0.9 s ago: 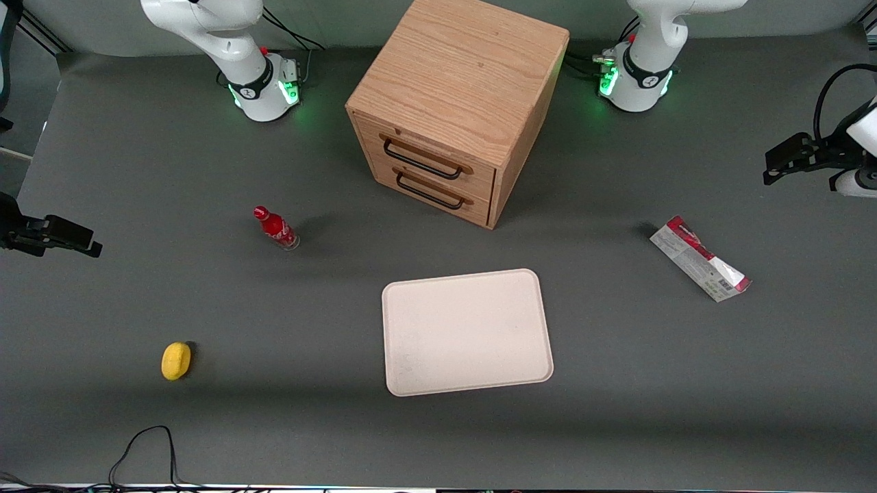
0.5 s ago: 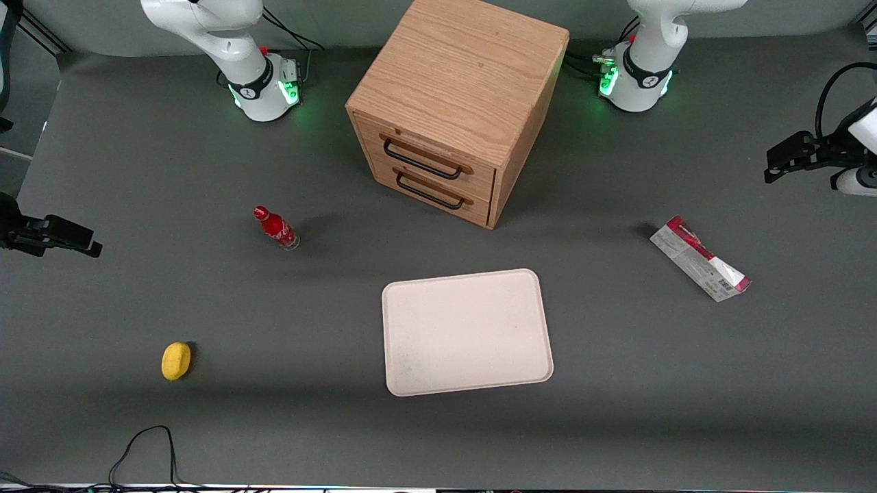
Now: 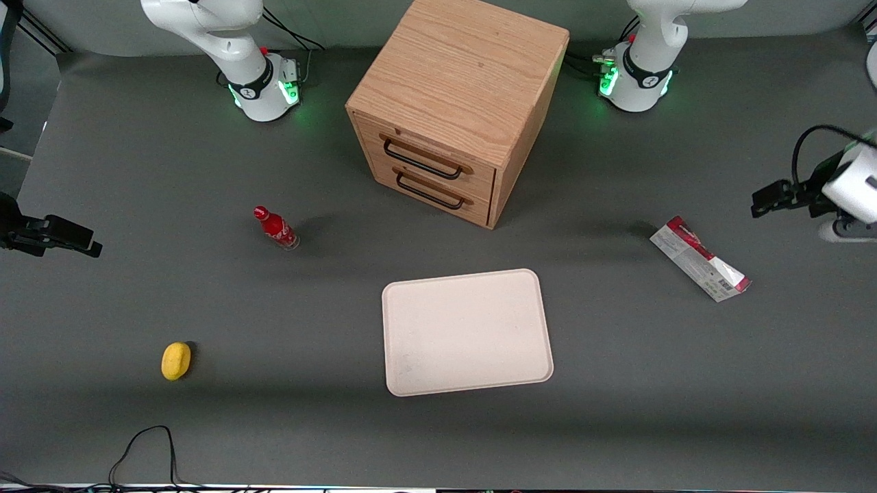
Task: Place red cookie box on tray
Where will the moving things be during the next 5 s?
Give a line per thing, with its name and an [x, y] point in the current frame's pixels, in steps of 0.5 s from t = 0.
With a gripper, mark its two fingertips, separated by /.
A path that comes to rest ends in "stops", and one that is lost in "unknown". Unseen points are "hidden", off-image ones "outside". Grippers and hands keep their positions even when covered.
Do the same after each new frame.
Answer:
red cookie box: [700, 259] [700, 259] [700, 259] [700, 259] [702, 257] [703, 256] [687, 257] [587, 282] [544, 315] [531, 324] [530, 322]
gripper: [755, 213]/[809, 212] [731, 260]/[767, 240] [712, 281]/[739, 256] [696, 272]/[712, 253] [703, 264]/[704, 263] [748, 274]/[749, 273] [689, 257]/[690, 257] [586, 285]/[588, 285] [541, 324]/[542, 323] [531, 326]/[533, 326] [518, 325]/[546, 321]

